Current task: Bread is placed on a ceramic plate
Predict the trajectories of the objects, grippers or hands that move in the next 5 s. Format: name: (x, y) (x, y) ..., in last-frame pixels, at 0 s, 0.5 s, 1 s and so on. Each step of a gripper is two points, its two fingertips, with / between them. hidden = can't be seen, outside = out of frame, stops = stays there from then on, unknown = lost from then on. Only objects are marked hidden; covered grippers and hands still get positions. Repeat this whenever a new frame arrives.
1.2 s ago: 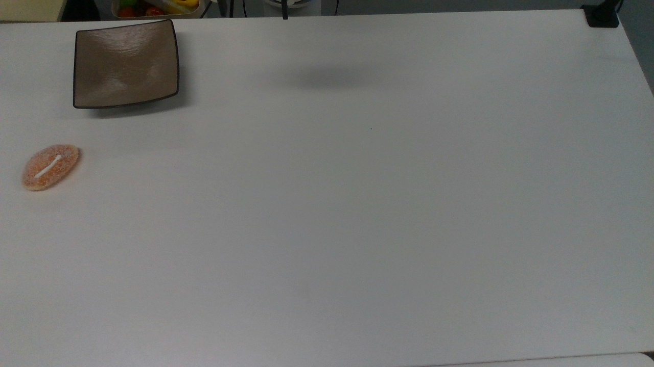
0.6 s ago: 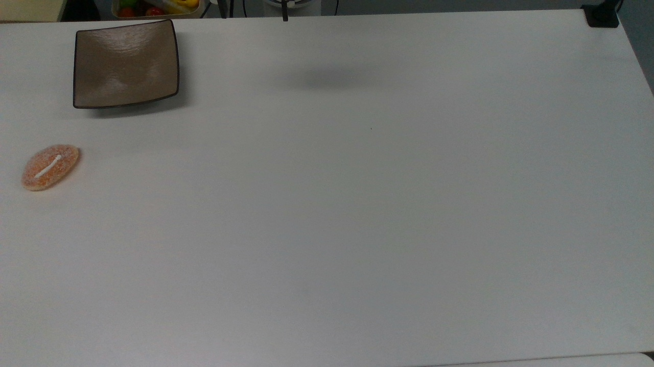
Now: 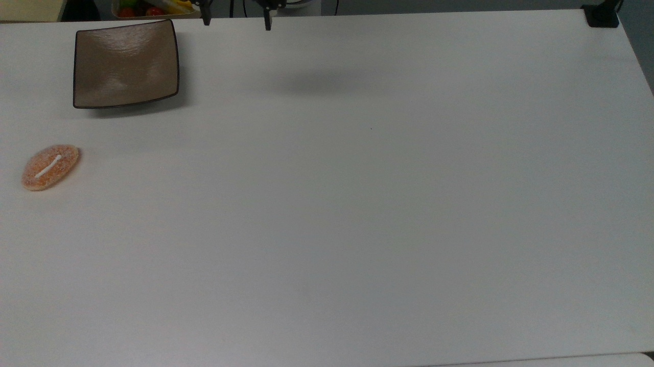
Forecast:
oval bread roll: (51, 167) (51, 167) (51, 167) (51, 167) (51, 167) (51, 167) (51, 168) (37, 168) (54, 120) (76, 68) (115, 65)
gripper: (208, 23)/(263, 28) (128, 62)/(178, 76) (54, 84)/(94, 106) (21, 103)/(48, 131) (34, 127)/(58, 157) (40, 143)/(63, 172) (45, 155)/(59, 172) (36, 157)/(47, 170) (17, 114)/(30, 126) (66, 56)/(85, 61) (106, 54)/(127, 56)

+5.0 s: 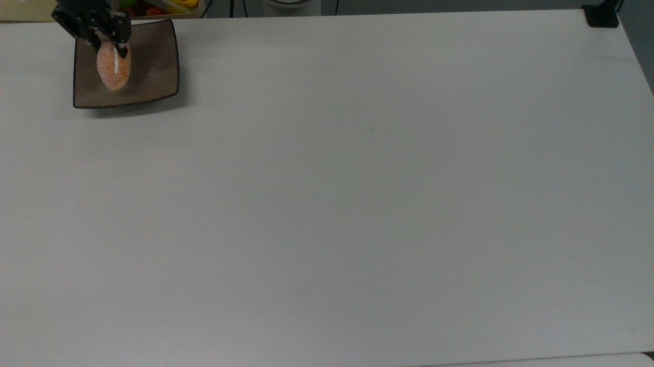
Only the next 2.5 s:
oval bread roll: (113, 64) (134, 71) stops
gripper: (103, 53)/(124, 55) (101, 58)/(141, 62) (91, 48)/(133, 54) (144, 39)/(189, 49) (221, 31)/(274, 37) (245, 34)/(299, 39)

